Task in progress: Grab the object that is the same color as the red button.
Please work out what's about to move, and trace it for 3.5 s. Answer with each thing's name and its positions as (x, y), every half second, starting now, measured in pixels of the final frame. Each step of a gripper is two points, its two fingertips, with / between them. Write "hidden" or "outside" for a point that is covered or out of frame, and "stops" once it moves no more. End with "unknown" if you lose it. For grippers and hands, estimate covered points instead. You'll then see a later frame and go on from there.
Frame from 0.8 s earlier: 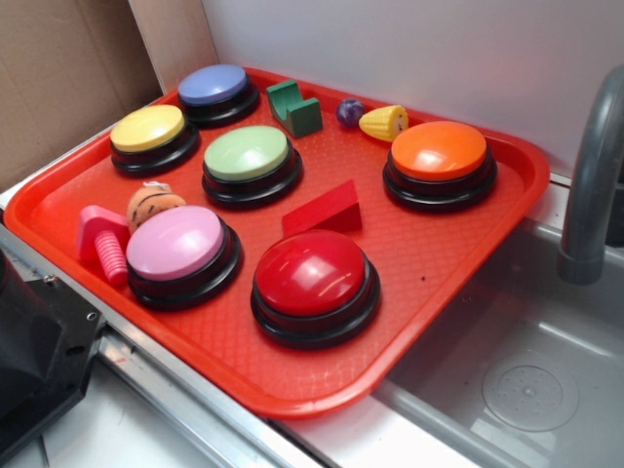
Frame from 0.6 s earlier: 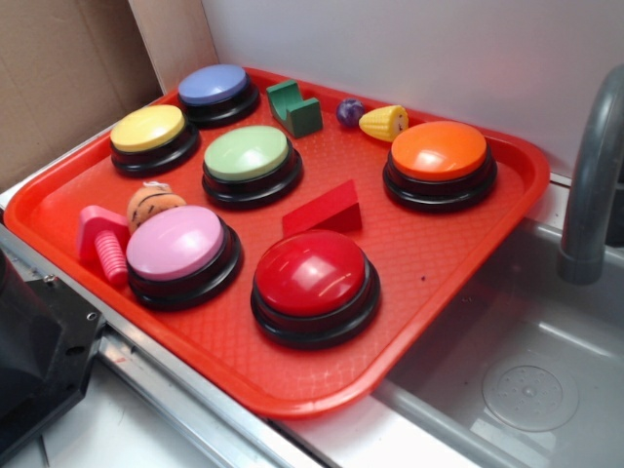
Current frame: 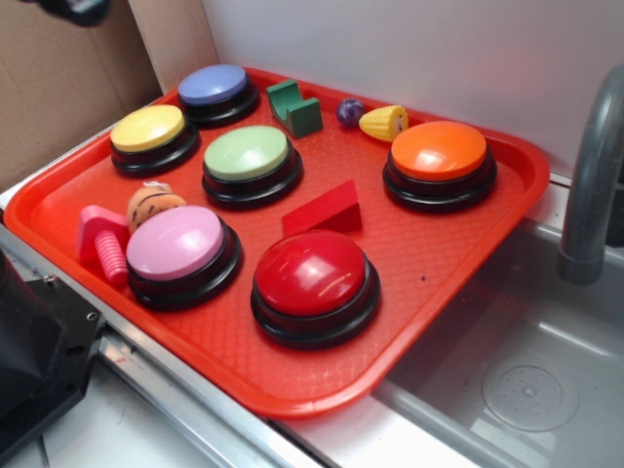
red triangular block: (326, 212) (326, 212) (326, 212) (326, 212) (326, 212) (325, 212) (316, 204) (300, 183)
robot's right gripper: (56, 7)/(101, 27) (198, 46)/(245, 80) (304, 108)/(344, 150) (357, 165)/(391, 208) (361, 196)/(394, 239) (358, 202)/(390, 241) (359, 209)/(384, 239) (337, 183)/(370, 210)

